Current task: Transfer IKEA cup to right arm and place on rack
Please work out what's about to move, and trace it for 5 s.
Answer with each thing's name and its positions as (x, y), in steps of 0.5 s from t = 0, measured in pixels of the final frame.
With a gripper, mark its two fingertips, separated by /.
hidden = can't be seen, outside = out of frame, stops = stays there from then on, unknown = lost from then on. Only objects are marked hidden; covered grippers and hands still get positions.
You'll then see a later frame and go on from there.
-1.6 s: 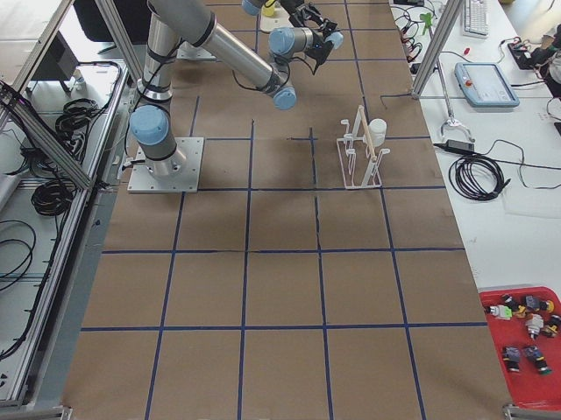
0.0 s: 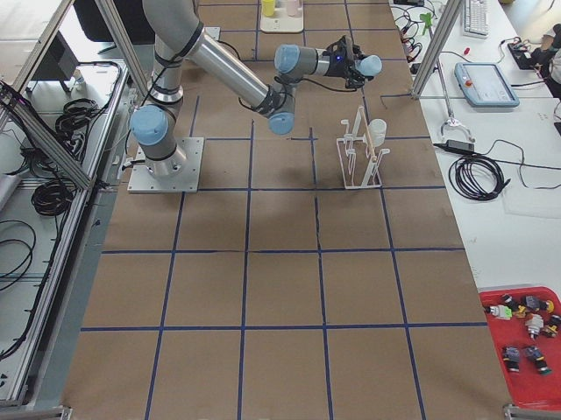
light blue cup: (369, 66) (377, 84) (386, 102) (393, 119) (396, 128) (396, 136) (394, 140) (391, 141) (390, 142) (387, 147) (385, 152)
robot's right gripper: (370, 59)/(372, 77) (386, 76)/(390, 93) (390, 92)/(395, 108) (398, 116)/(403, 132) (400, 126)/(405, 141) (400, 130)/(404, 146) (397, 134)/(402, 149) (395, 133)/(399, 149) (393, 130)/(399, 150) (394, 127)/(401, 149) (399, 112)/(407, 135)

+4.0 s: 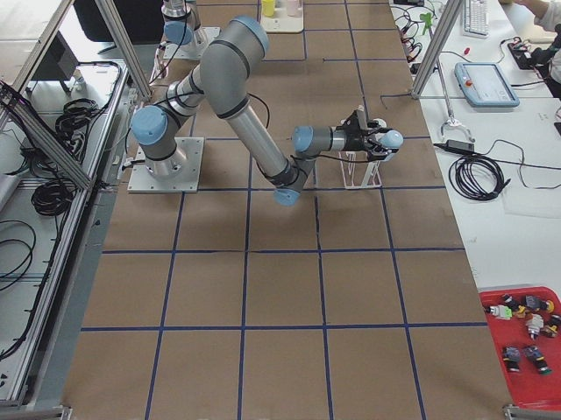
light blue cup: (390, 142) (388, 147) (385, 152) (383, 157) stops
robot's right gripper: (393, 130)/(399, 150) (394, 127)/(401, 149) (399, 113)/(407, 135) (395, 98)/(402, 121) (381, 88)/(386, 111) (356, 82)/(360, 103) (328, 69)/(330, 90) (305, 63)/(305, 84) (285, 54)/(288, 75) (276, 49)/(279, 68) (276, 52)/(279, 70)

